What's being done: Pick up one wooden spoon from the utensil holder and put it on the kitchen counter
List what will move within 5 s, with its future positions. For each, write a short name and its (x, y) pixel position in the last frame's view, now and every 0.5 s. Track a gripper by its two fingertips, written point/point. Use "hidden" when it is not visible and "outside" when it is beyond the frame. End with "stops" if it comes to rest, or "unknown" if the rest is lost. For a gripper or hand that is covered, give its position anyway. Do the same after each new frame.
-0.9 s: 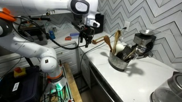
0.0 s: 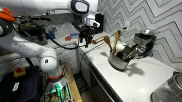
gripper: (86, 48)/(82, 43) (86, 48)/(82, 43) (86, 48)/(82, 43) (86, 48)/(82, 43) (86, 48)/(82, 43) (92, 46)/(88, 41) (100, 41)/(96, 38) (104, 41)/(100, 38) (107, 40)/(103, 38) (107, 40)/(105, 39) (108, 38)/(107, 38)

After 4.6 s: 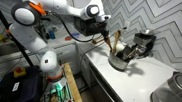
brown wooden spoon: (110, 46) (109, 43) (109, 39) (108, 35) (107, 32) (105, 30) (107, 37) (105, 41) (105, 43) (106, 45) (107, 48)
light wooden ladle: (115, 43) (118, 43) (121, 44) (124, 44) stops
gripper: (107, 40)/(106, 39) (108, 37)/(107, 37) (107, 32)/(107, 32) (105, 28)/(104, 28) (103, 24)/(103, 24) (102, 22)/(101, 22) (105, 31)/(104, 30) (103, 36)/(103, 36) (102, 43)/(101, 43) (102, 46)/(102, 46) (102, 49)/(102, 48)

